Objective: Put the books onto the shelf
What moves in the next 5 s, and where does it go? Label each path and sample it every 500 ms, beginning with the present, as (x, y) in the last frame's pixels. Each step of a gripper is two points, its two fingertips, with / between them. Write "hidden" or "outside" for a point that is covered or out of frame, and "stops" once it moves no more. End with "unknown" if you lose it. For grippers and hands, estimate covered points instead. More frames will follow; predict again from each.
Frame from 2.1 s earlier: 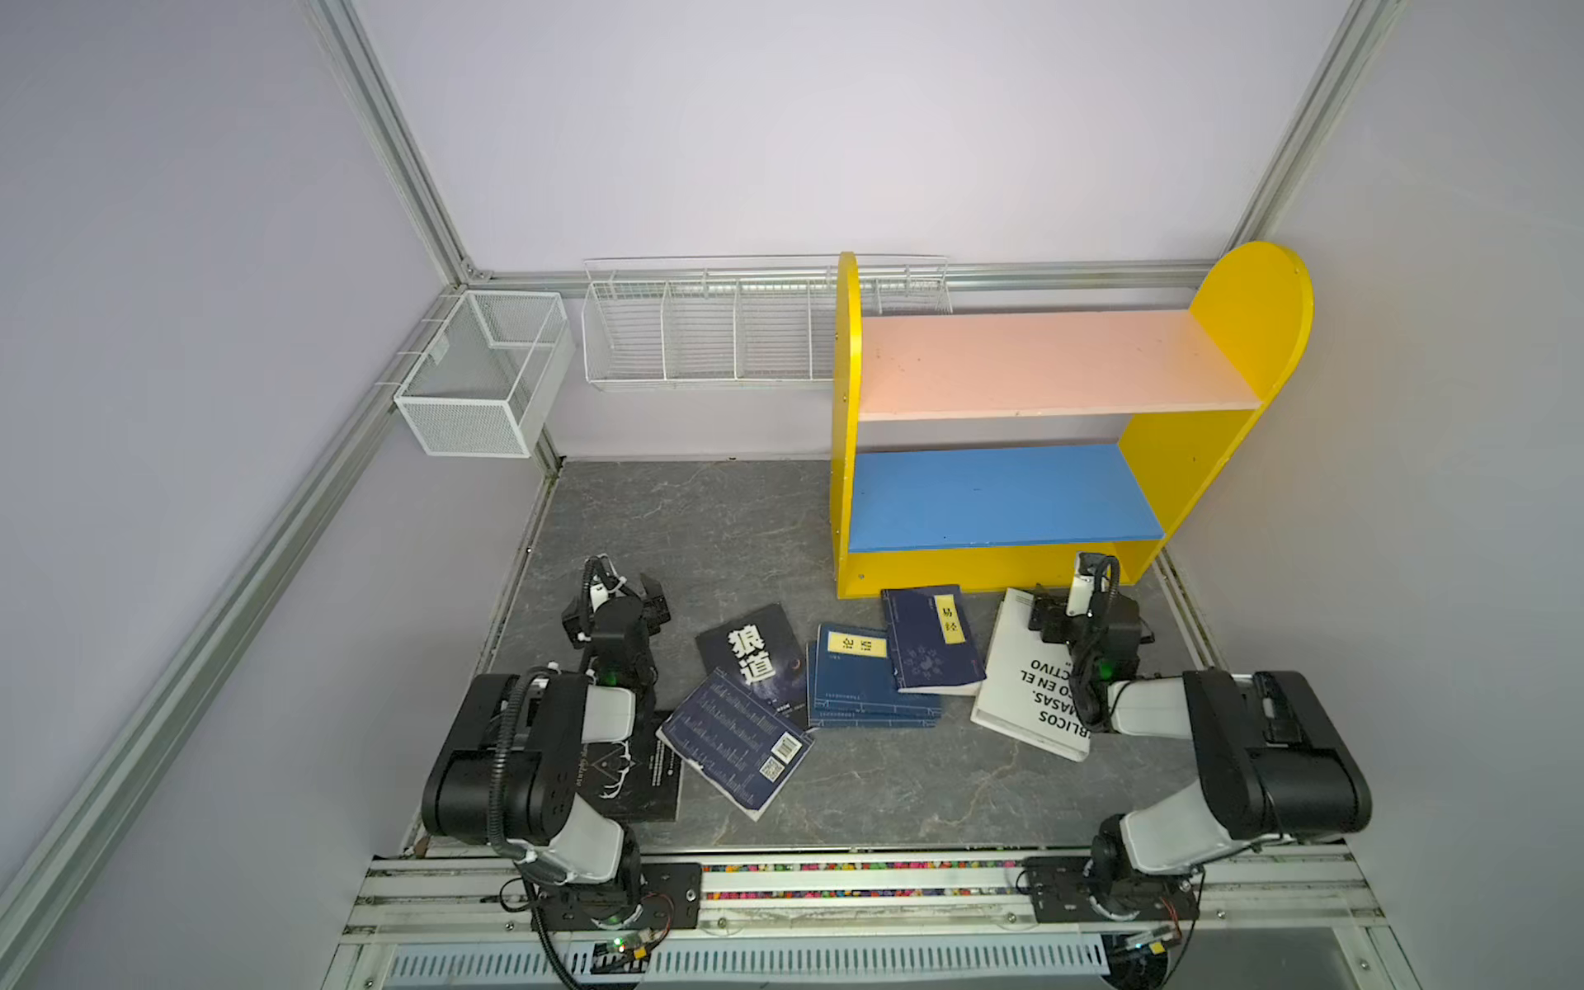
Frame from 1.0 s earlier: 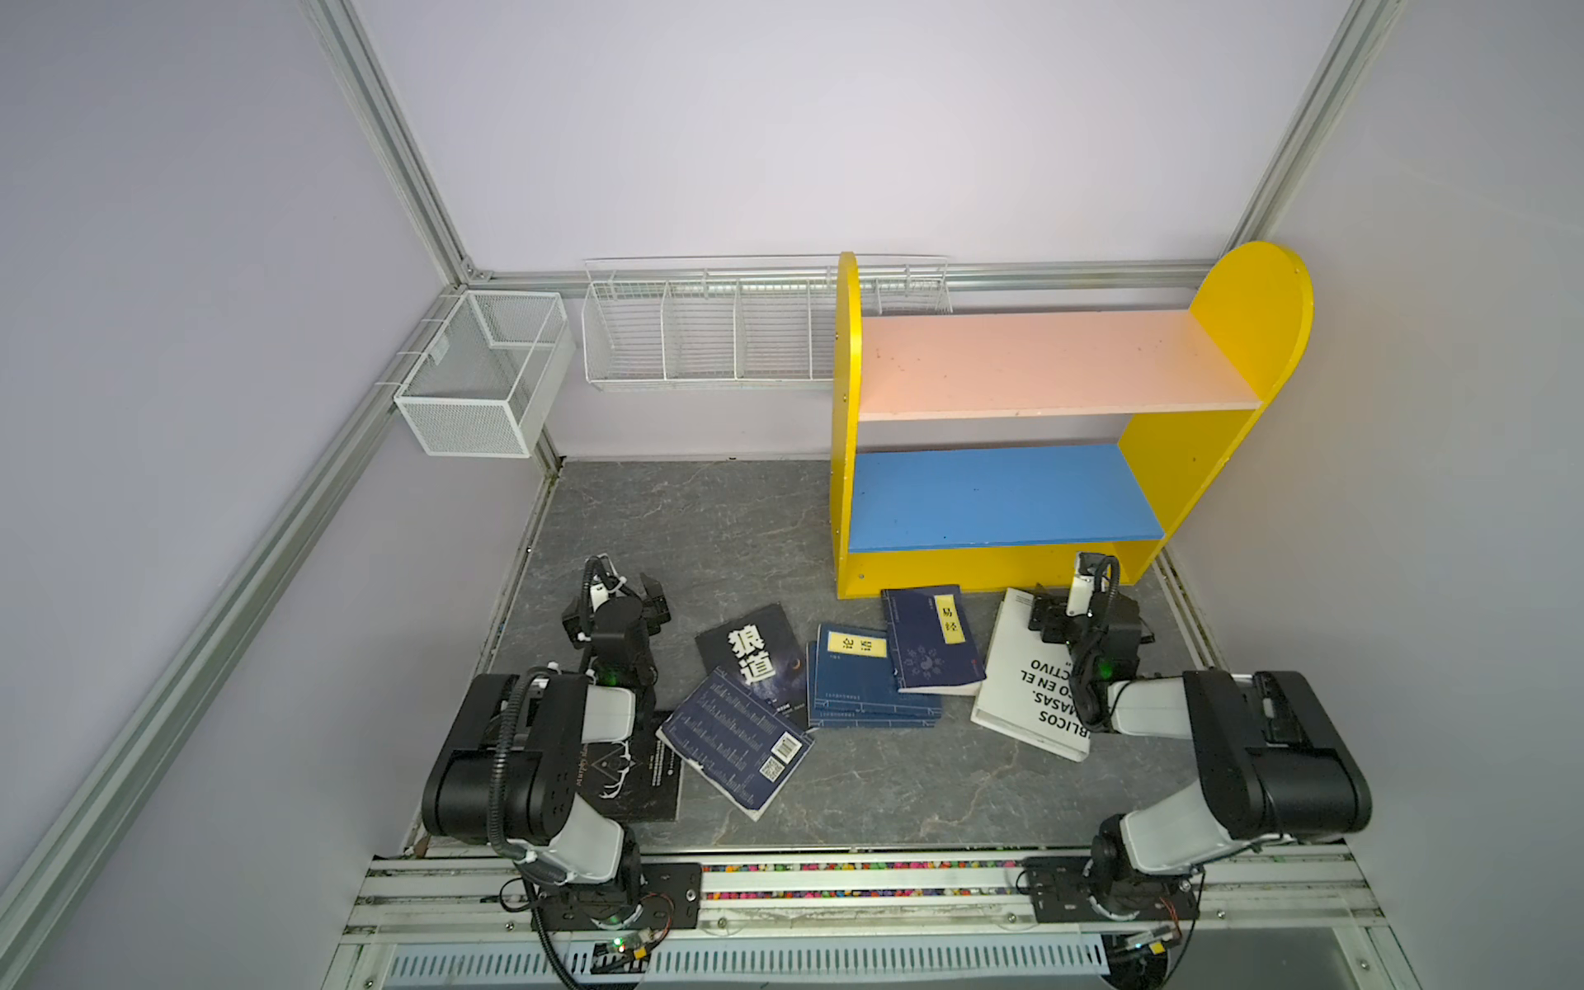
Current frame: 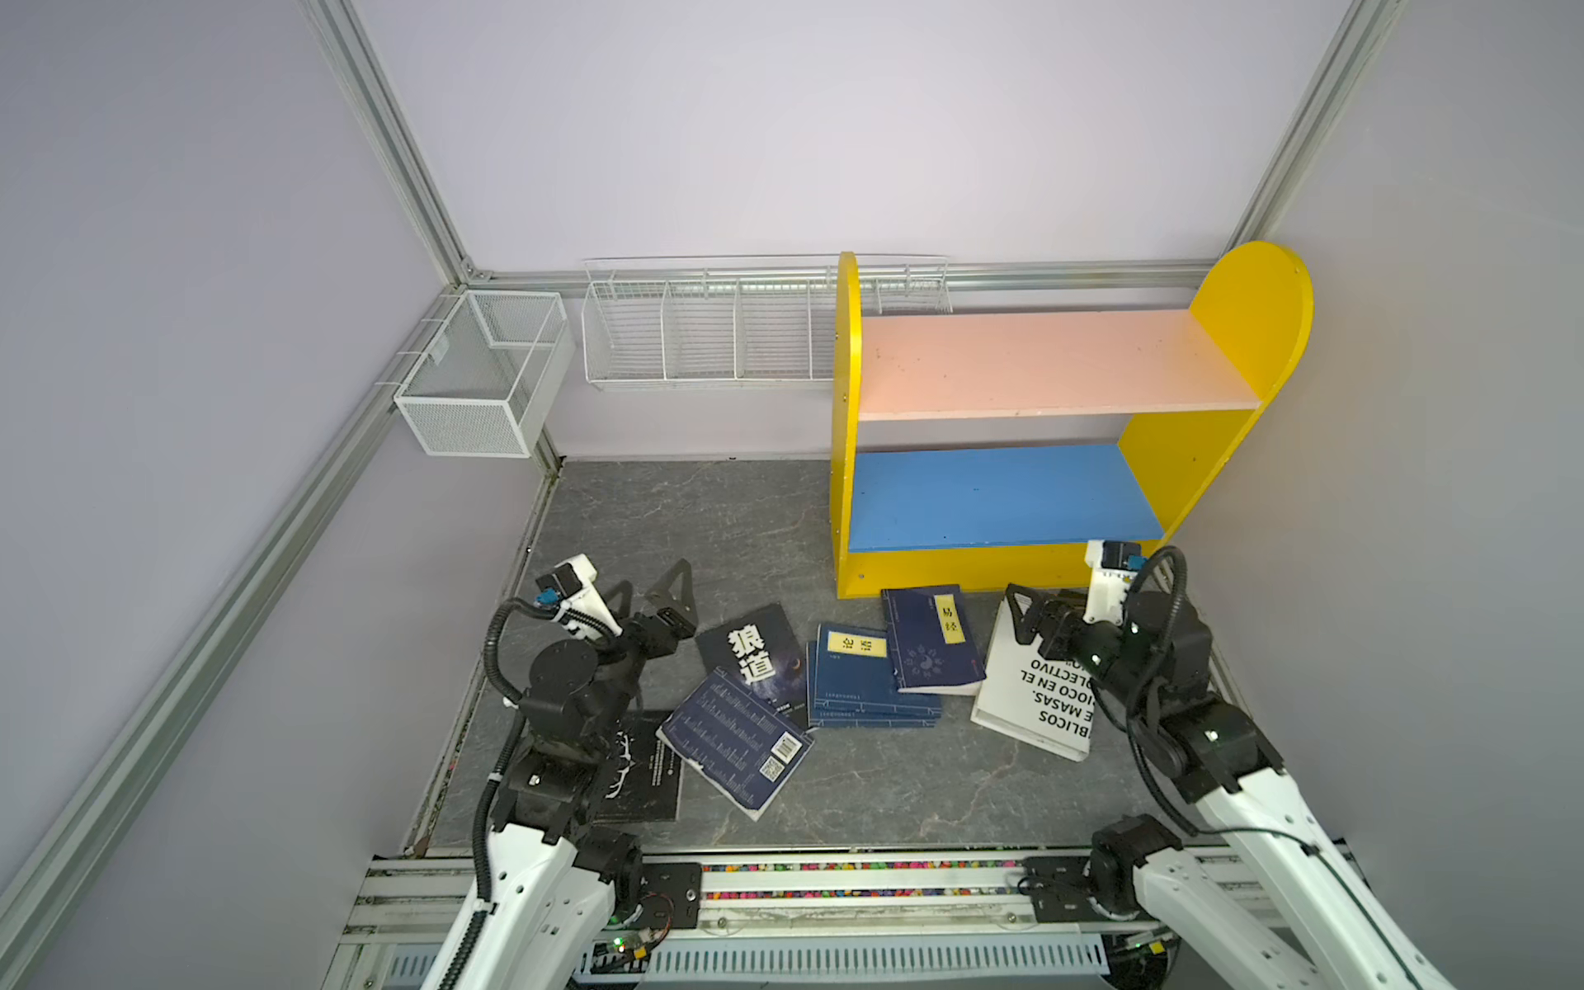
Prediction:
white book with black lettering: (1039, 673) (1039, 673) (1039, 673) (1039, 673) (1040, 673) (1044, 676) (1054, 681) (1057, 681) (1003, 643) (956, 608) (936, 578)
left gripper: (624, 582)/(683, 562) (757, 649)/(783, 677) (809, 644)/(828, 674) (950, 629)/(958, 658) (1016, 627)/(1028, 647) (1030, 641)/(1039, 658) (1017, 638)/(1025, 653) (1015, 636)/(1022, 651) (979, 593)/(986, 607) (945, 553)/(953, 565) (922, 524)/(929, 534)
right gripper: (1010, 587)/(1069, 594) (978, 675)/(1000, 650) (984, 653)/(1004, 626) (1067, 666)/(1094, 634) (1054, 666)/(1087, 642) (1057, 676)/(1089, 653) (1054, 688)/(1084, 661) (1057, 688)/(1086, 661) (1065, 632)/(1088, 615) (1060, 591)/(1080, 582) (1003, 607)/(1034, 593)

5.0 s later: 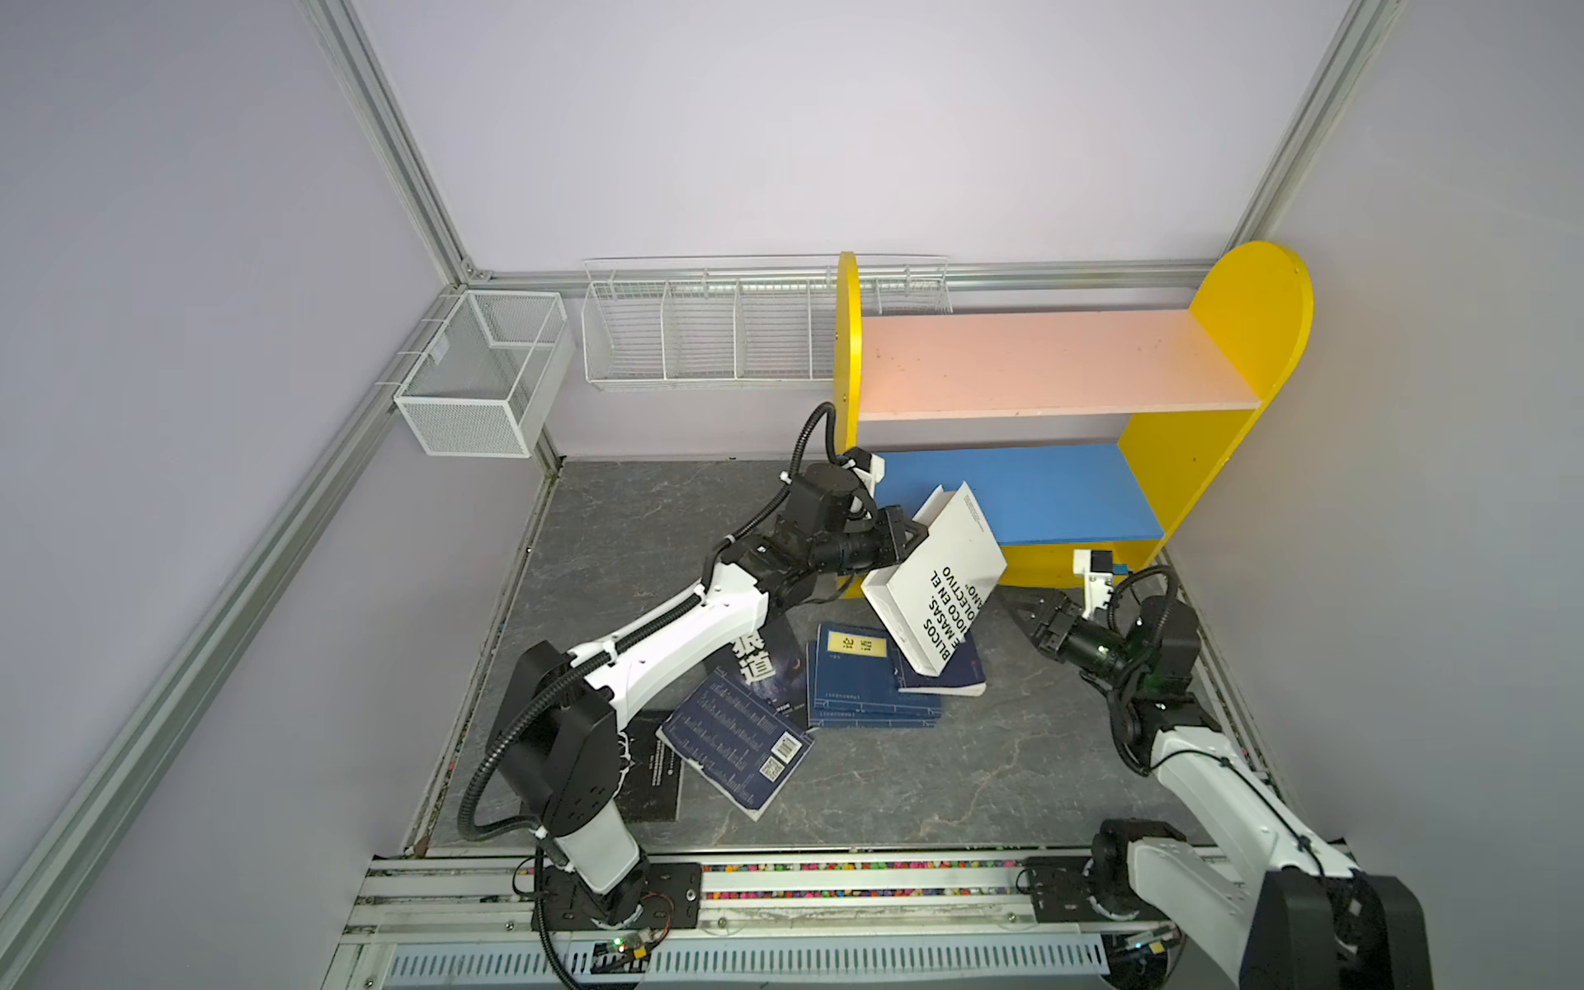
white book with black lettering: (936, 579) (946, 564) (958, 547) (961, 526) (977, 532) (995, 544) (1003, 530) (961, 502) (947, 500) stops
left gripper: (921, 525)/(928, 535) (935, 510)/(940, 520) (940, 495)/(945, 505) (938, 477)/(943, 487) (931, 477)/(935, 488) (918, 480)/(921, 493) (859, 490)/(867, 501) (814, 545)/(821, 559) (801, 563)/(808, 577) (800, 569)/(807, 581) (828, 579)/(836, 591)
right gripper: (1005, 609)/(1037, 594) (983, 590)/(999, 583) (972, 581)/(985, 586) (962, 565)/(974, 570) (973, 557)/(983, 565) (983, 552)/(993, 562) (973, 532)/(980, 544) (922, 505)/(925, 519) (900, 509)/(903, 523) stops

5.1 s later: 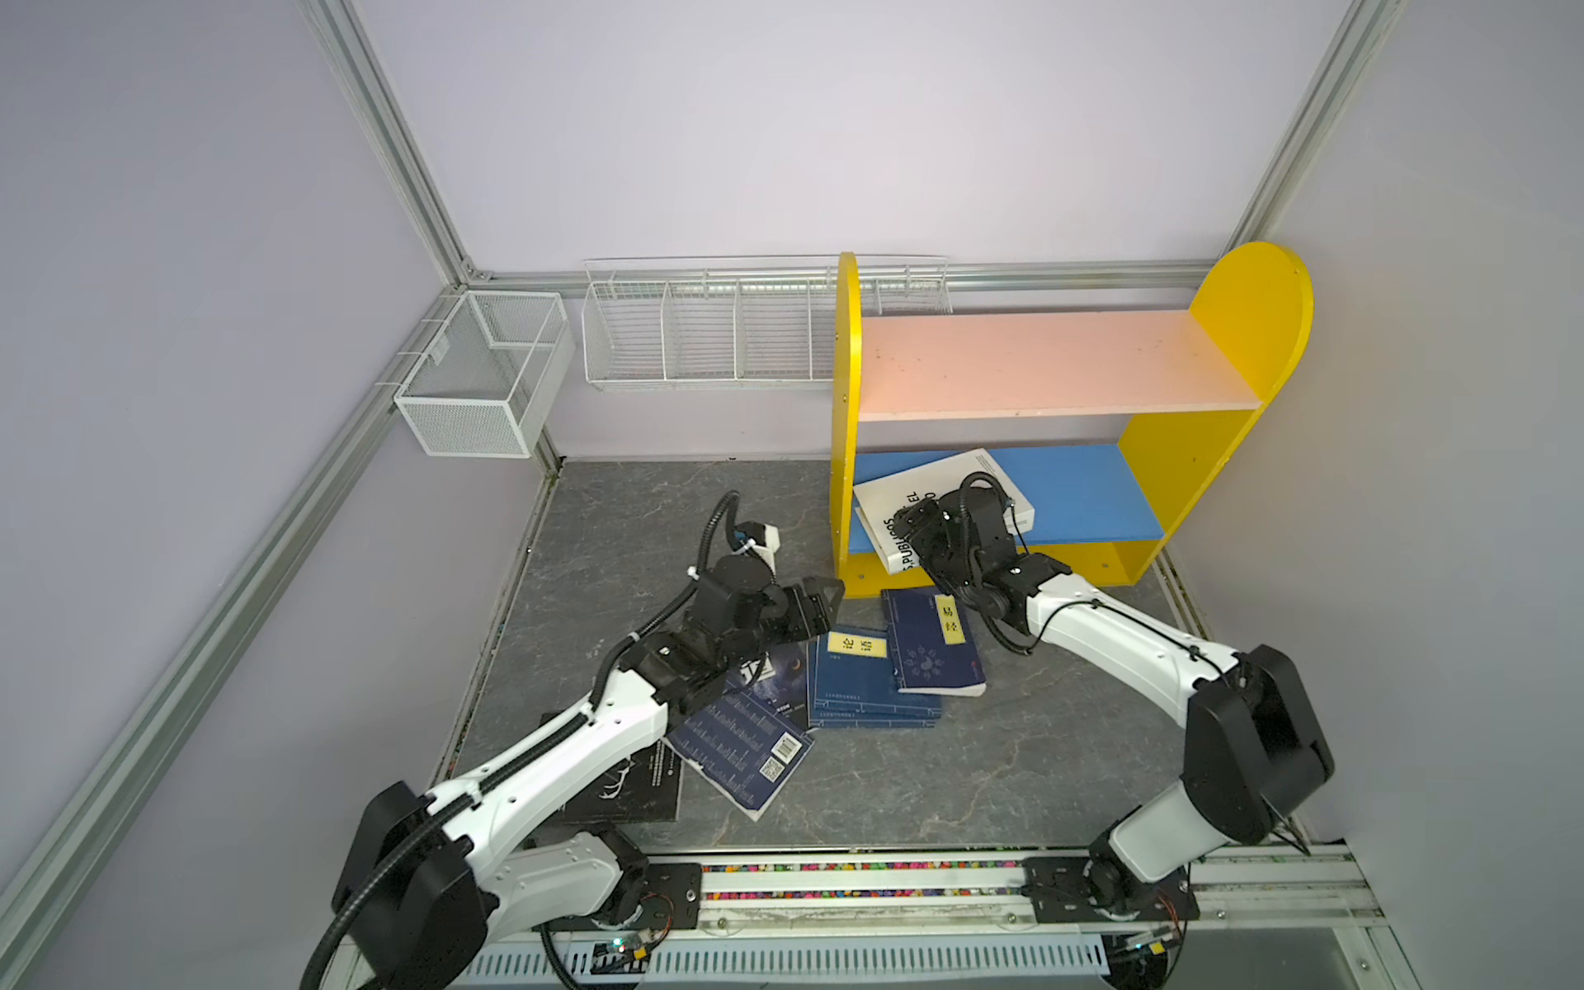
left gripper: (837, 582)/(844, 594) (878, 569)/(884, 583) (888, 547)/(896, 562) (862, 554)/(869, 572) (835, 560)/(843, 583) (827, 565)/(833, 588) (845, 566)/(848, 587) (863, 550)/(865, 570) (872, 535)/(874, 555) (870, 533)/(872, 551) (845, 553)/(848, 571)
right gripper: (894, 515)/(896, 530) (903, 518)/(906, 532) (911, 522)/(913, 537) (895, 521)/(898, 536) (878, 520)/(883, 535) (890, 518)/(896, 532) (942, 513)/(952, 526) (977, 507)/(985, 521) (955, 507)/(962, 518) stops

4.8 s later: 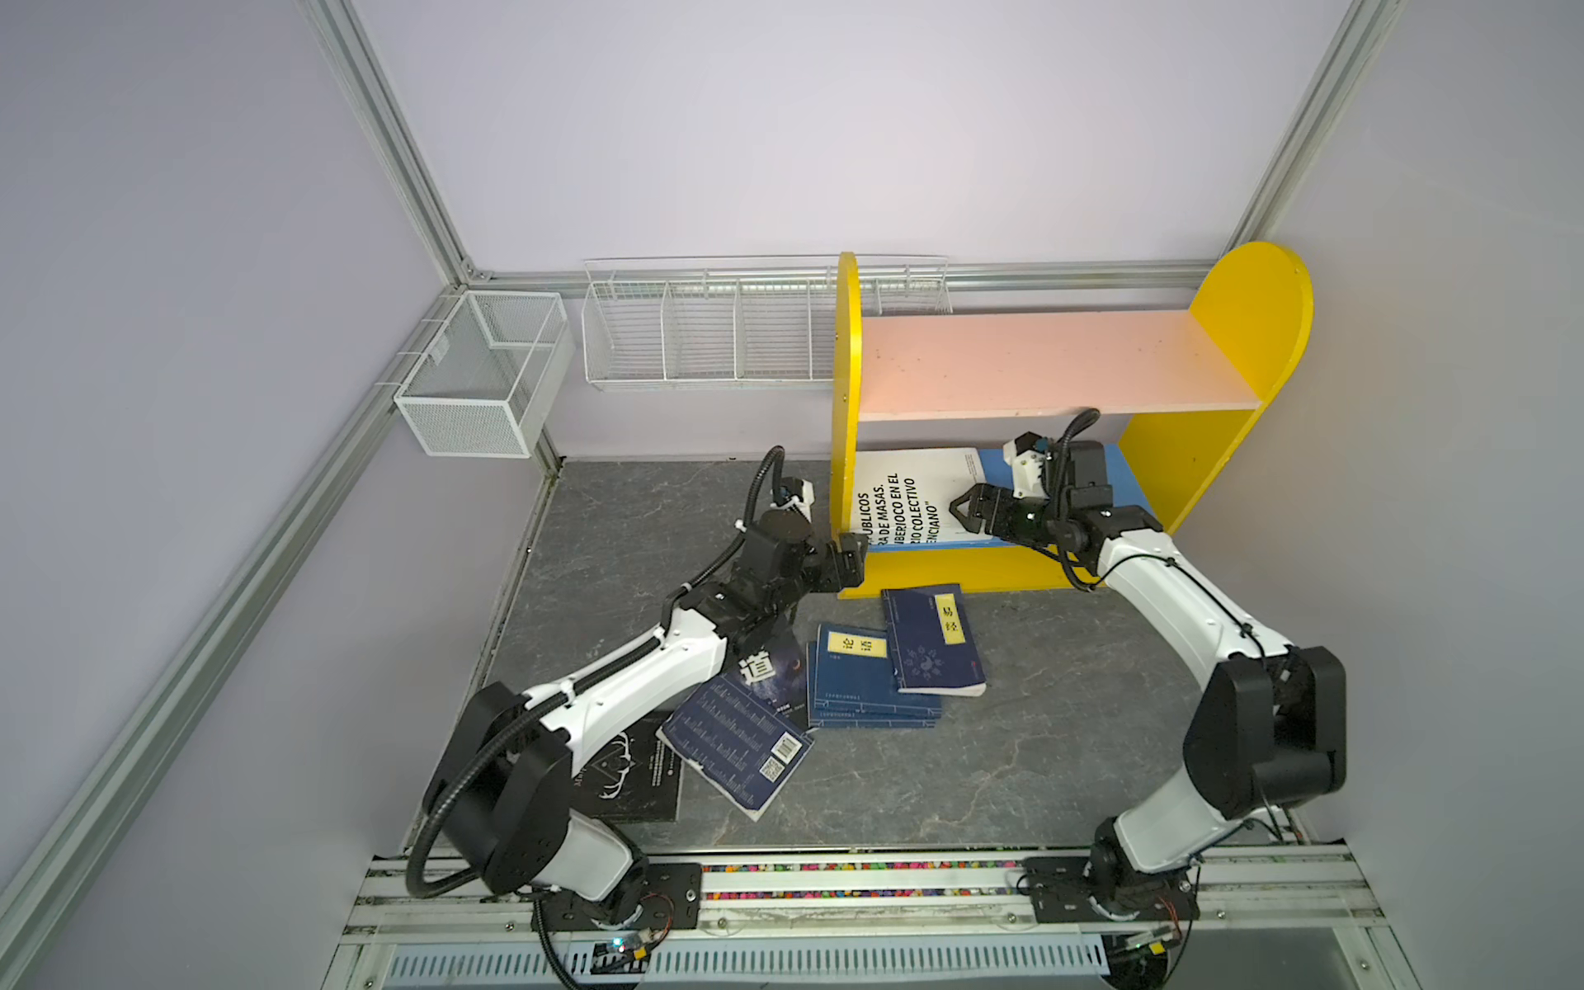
navy book with yellow label: (931, 639) (931, 639) (931, 639) (931, 639) (916, 622) (891, 594) (866, 566) (782, 443) (789, 401) (787, 411) (808, 407)
left gripper: (864, 537)/(866, 554) (817, 577)/(822, 596) (836, 631)/(841, 655) (871, 640)/(877, 662) (876, 617)/(883, 636) (854, 594)/(860, 611) (833, 571)/(838, 587) (760, 463)/(767, 473) (772, 431)/(780, 441) (767, 443)/(775, 450) (769, 418)/(777, 426)
right gripper: (948, 505)/(955, 515) (960, 510)/(965, 520) (951, 607)/(958, 619) (946, 644)/(954, 657) (951, 628)/(960, 639) (961, 601)/(971, 611) (971, 575)/(983, 583) (931, 564)/(945, 552) (824, 552)/(834, 532) (809, 505)/(819, 500) (828, 476)/(836, 471)

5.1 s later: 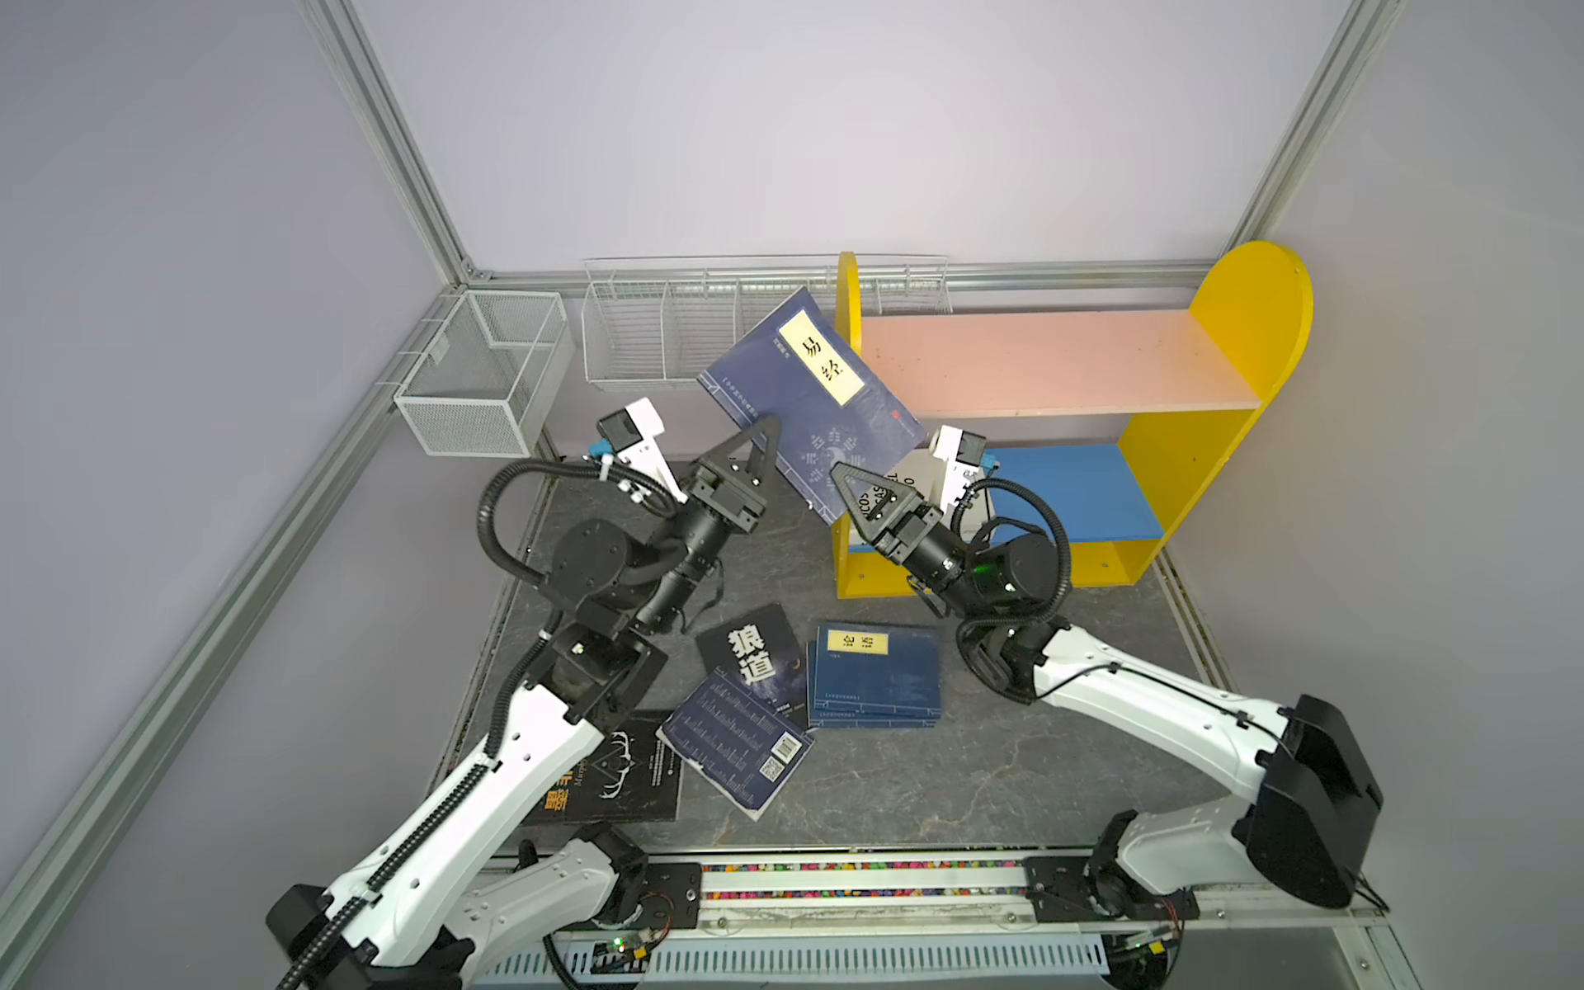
navy book with yellow label: (812, 406) (899, 473) (927, 531) (906, 551) (891, 544) (875, 519) (893, 528) (941, 538) (1004, 515) (1067, 493) (1061, 486)
left gripper: (770, 413)/(777, 421) (770, 464)/(777, 472) (817, 516)/(819, 524) (860, 533)/(860, 542) (844, 541)/(844, 548) (833, 523)/(833, 531) (851, 530)/(851, 540) (900, 540)/(901, 550) (966, 516)/(968, 526) (1032, 493)/(1035, 502) (1024, 487)/(1027, 497)
right gripper: (832, 470)/(839, 465) (927, 529)/(933, 524) (961, 580)/(966, 574) (945, 590)/(949, 584) (940, 587)/(945, 579) (938, 602)/(945, 593) (962, 583)/(968, 572) (1020, 589)/(1025, 564) (1075, 625)/(1083, 583) (1131, 661)/(1141, 601) (1116, 621)/(1123, 573)

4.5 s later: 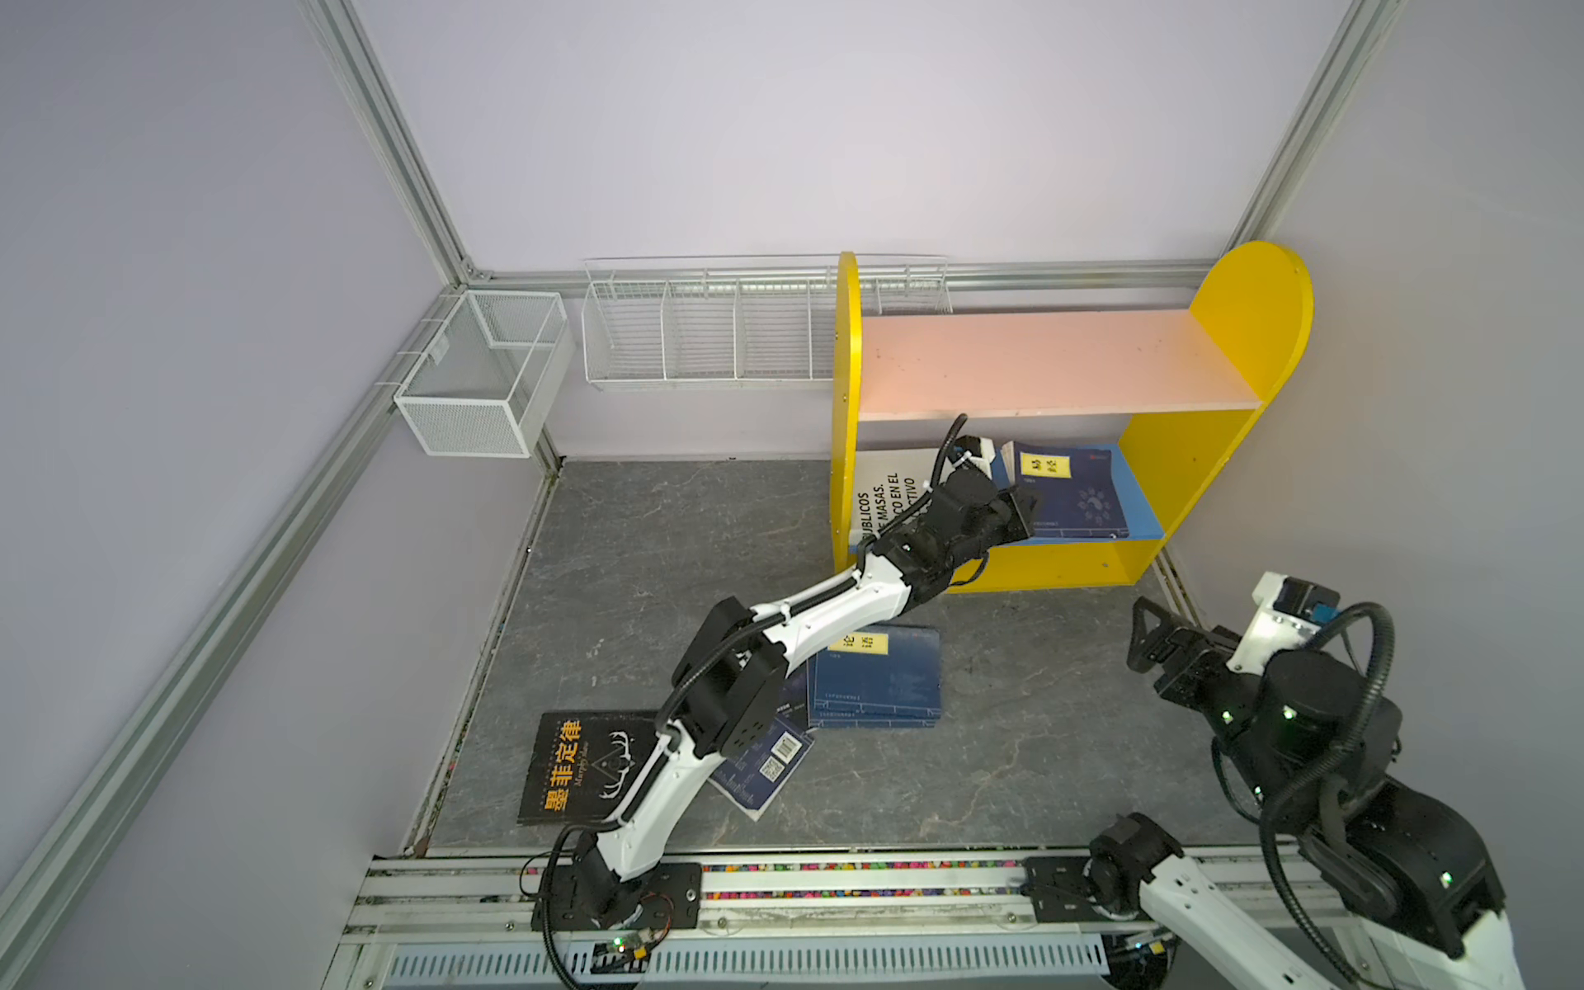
navy book with yellow label: (1067, 493) (1061, 486) (1056, 480) (1054, 474) (1065, 467) (1074, 471) (1084, 478) (1095, 484) (1101, 492) stops
left gripper: (1032, 493)/(1035, 502) (1024, 487)/(1027, 497) (1016, 482)/(1019, 492) (1012, 477)/(1014, 487) (1020, 471)/(1023, 481) (1030, 476)/(1032, 486) (1039, 483)/(1042, 493) (1041, 476)/(1048, 488) (1015, 505)/(1024, 518) (933, 559)/(940, 571) (863, 571)/(870, 582)
right gripper: (1131, 661)/(1141, 601) (1116, 621)/(1123, 573) (1101, 581)/(1106, 545) (1087, 549)/(1088, 519) (1076, 545)/(1070, 505) (1073, 540)/(1068, 507) (1072, 535)/(1069, 512) (1078, 525)/(1080, 525) (1083, 522)/(1087, 534) (1084, 528)/(1089, 540) (1087, 539)/(1094, 540)

